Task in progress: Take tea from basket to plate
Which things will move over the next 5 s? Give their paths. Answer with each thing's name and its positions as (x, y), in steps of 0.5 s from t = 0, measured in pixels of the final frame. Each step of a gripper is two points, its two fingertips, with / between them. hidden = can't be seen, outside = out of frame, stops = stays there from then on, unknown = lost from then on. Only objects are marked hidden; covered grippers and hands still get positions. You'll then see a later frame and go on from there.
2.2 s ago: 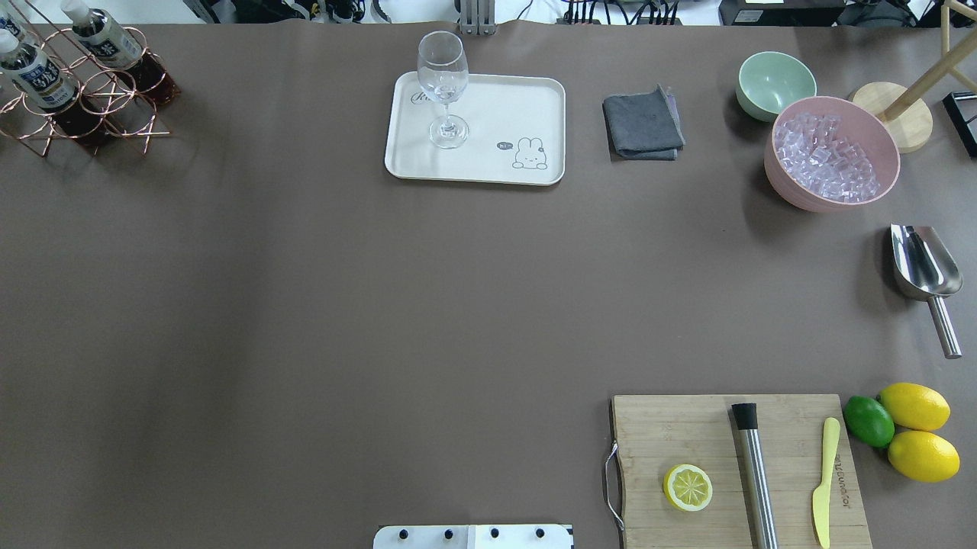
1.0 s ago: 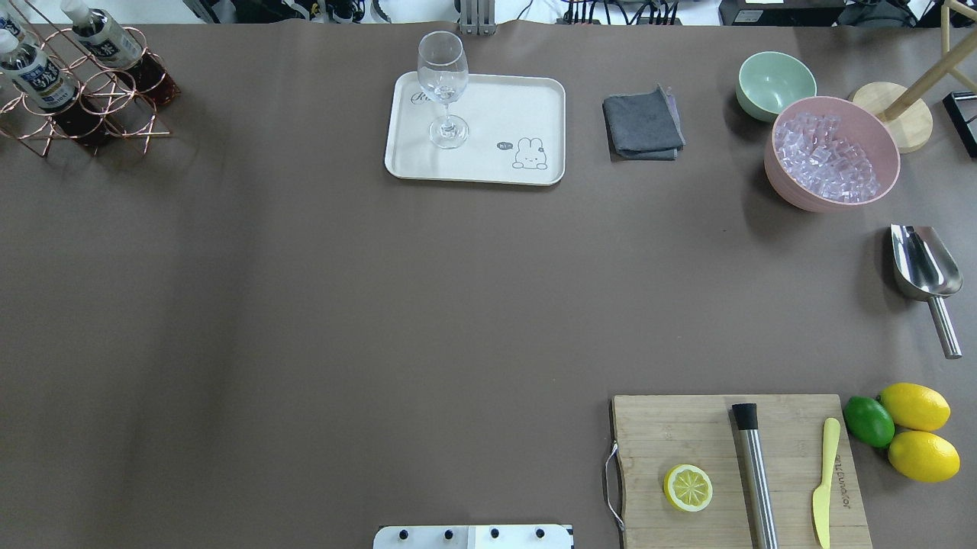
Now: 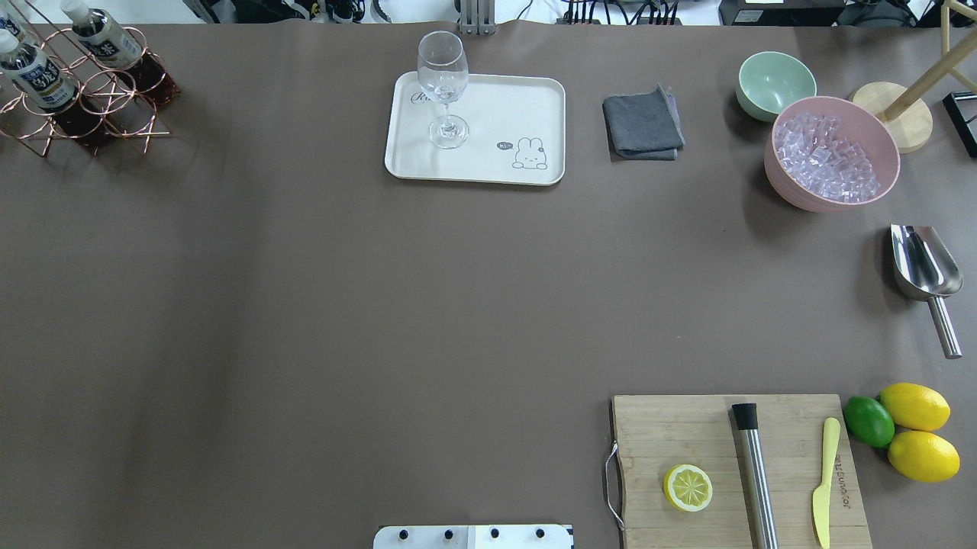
right gripper: outside outside outside outside outside (725, 229)/(746, 187) (700, 232)/(714, 185) (676, 233)/(683, 177) (649, 232)/(651, 160) (615, 244)/(613, 168) (605, 248)/(603, 173)

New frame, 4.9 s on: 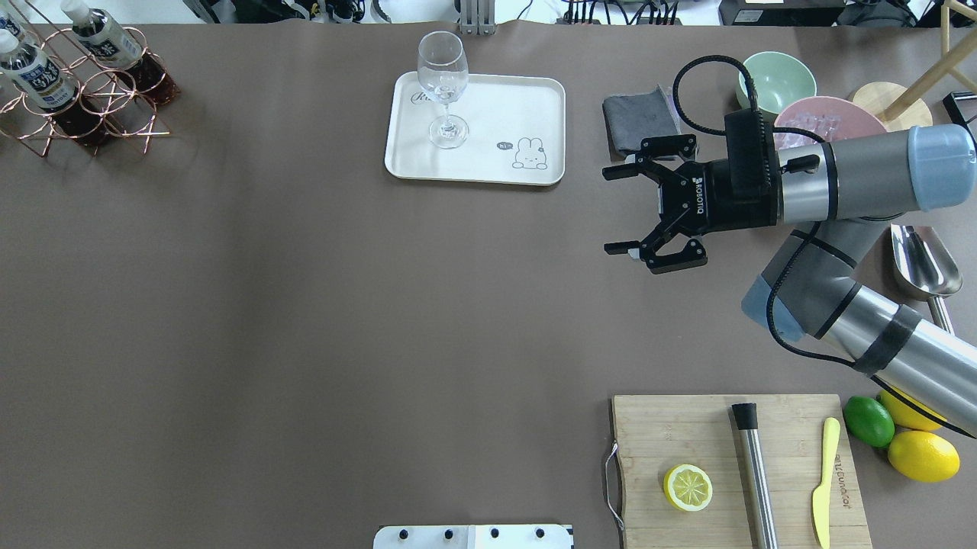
copper wire basket: (76, 88) (75, 87) (71, 77) (138, 108) (288, 221) (440, 273) (464, 286) (471, 272) (457, 281) (463, 276) (467, 277)
tea bottle with white cap: (122, 55) (121, 52) (121, 39) (205, 63) (361, 168) (505, 218) (530, 240) (534, 226) (518, 239) (526, 237) (533, 238)
tea bottle with white cap: (53, 92) (50, 89) (38, 77) (116, 112) (281, 237) (436, 292) (461, 306) (468, 291) (455, 301) (459, 296) (461, 296)
tea bottle with white cap: (24, 53) (22, 51) (10, 39) (69, 69) (213, 182) (365, 236) (393, 246) (401, 233) (389, 245) (397, 237) (404, 234)
left gripper: outside outside outside outside (191, 79)/(185, 62) (385, 176)/(387, 157) (441, 197)/(440, 177) (453, 196)/(452, 176) (447, 200)/(445, 180) stops
right gripper: (605, 249)/(603, 174) (604, 246)/(604, 171) (600, 246)/(600, 171) (600, 247)/(601, 172) (601, 247)/(601, 172) (602, 247)/(602, 173) (603, 249)/(605, 174) (602, 249)/(603, 174) (599, 251)/(601, 176) (590, 250)/(593, 177) (572, 240)/(578, 170)

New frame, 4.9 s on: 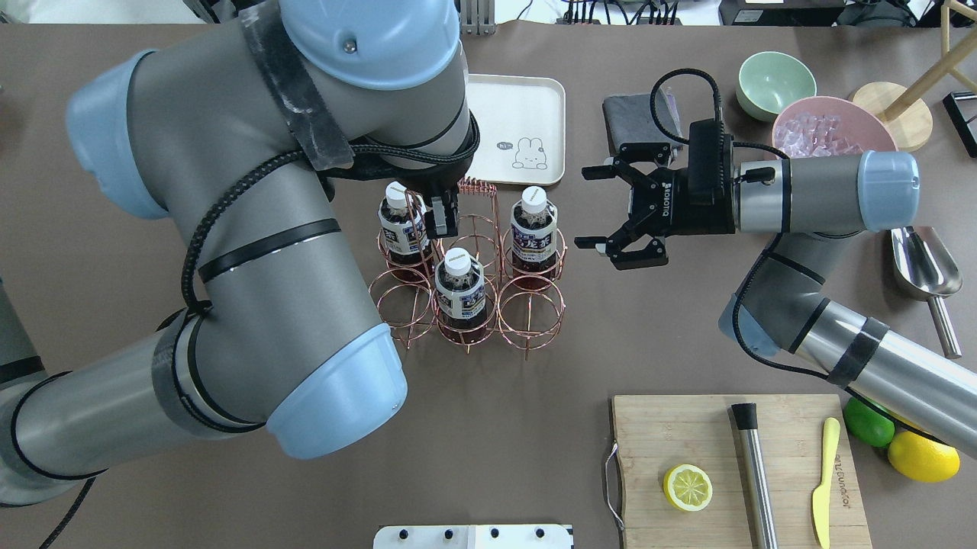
copper wire basket: (467, 278) (468, 277) (468, 276) (467, 277) (466, 277) (468, 274) (469, 268) (468, 263) (466, 257) (347, 204) (205, 141)
tea bottle with white cap: (533, 238) (533, 237) (533, 237) (532, 240) (531, 243) (534, 233) (546, 199) (564, 151) (582, 103) (574, 82) (562, 66)
tea bottle with white cap: (461, 296) (463, 296) (464, 296) (463, 297) (461, 298) (464, 296) (464, 291) (462, 286) (460, 280) (335, 221) (186, 151)
tea bottle with white cap: (405, 233) (404, 234) (403, 235) (402, 235) (402, 235) (401, 236) (399, 234) (398, 229) (397, 224) (283, 166) (145, 97)
left gripper: (441, 201)/(441, 181) (441, 201)/(441, 181) (441, 201)/(441, 181) (439, 201)/(439, 181) (437, 201)/(437, 181) (436, 200)/(436, 181) (430, 195)/(430, 175) (421, 187)/(420, 167) (412, 178)/(411, 158) outside outside
right gripper: (576, 242)/(582, 172) (556, 228)/(565, 159) (539, 219)/(548, 158) (525, 221)/(533, 176) (512, 223)/(517, 195) (510, 212)/(515, 189) (523, 172)/(531, 147) (544, 113)/(554, 89) (566, 54)/(578, 30) (557, 33)/(572, 13) (542, 19)/(560, 6)

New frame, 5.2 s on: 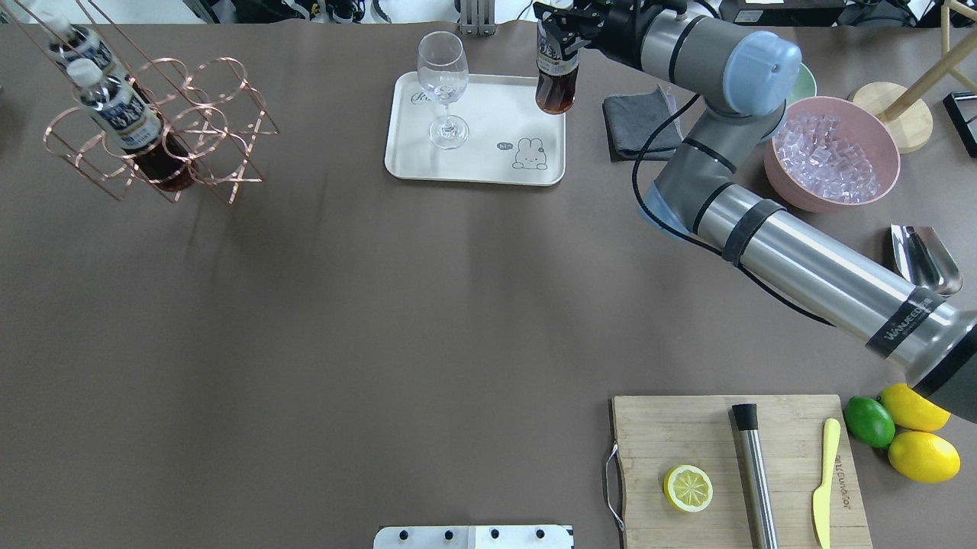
copper wire basket: (156, 119) (69, 63) (60, 58) (51, 53) (79, 74) (85, 84) stops
tea bottle with white cap: (557, 61) (533, 79) (528, 91) (523, 103) (522, 109) (530, 104) stops
tea bottle with white cap: (134, 127) (32, 68) (21, 66) (10, 65) (42, 76) (52, 88) stops
tea bottle with white cap: (98, 73) (5, 26) hidden hidden (18, 41) (24, 53) stops
right gripper: (537, 14)/(556, 3) (514, 36)/(533, 19) (509, 50)/(528, 33) (505, 65)/(523, 47) (504, 71)/(522, 52) (506, 63)/(533, 40) (501, 62)/(551, 24) (529, 29)/(568, 2) (583, 40)/(604, 24) (674, 92)/(686, 78) (774, 146)/(781, 121)

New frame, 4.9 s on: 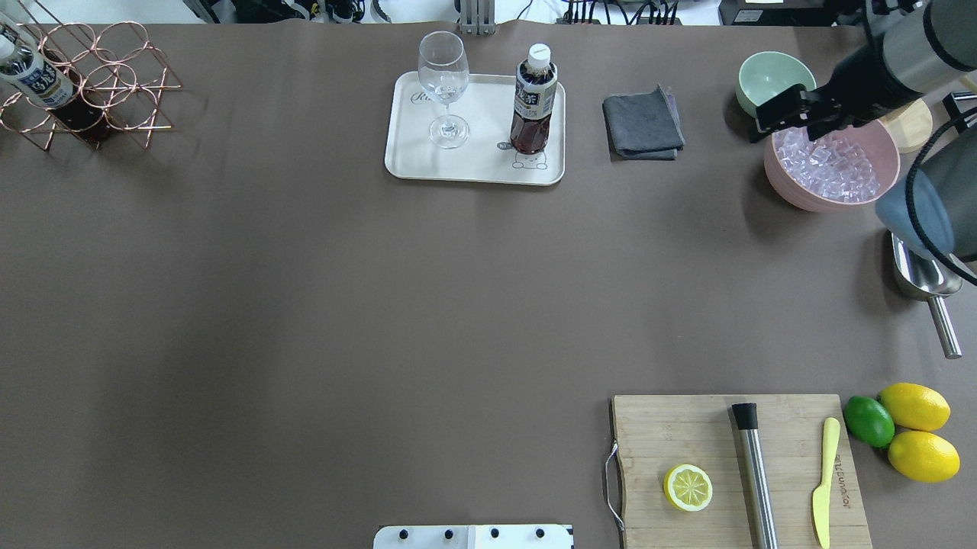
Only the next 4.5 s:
right gripper: (753, 134)/(760, 110) (874, 197)/(880, 169) outside outside outside outside outside outside outside outside

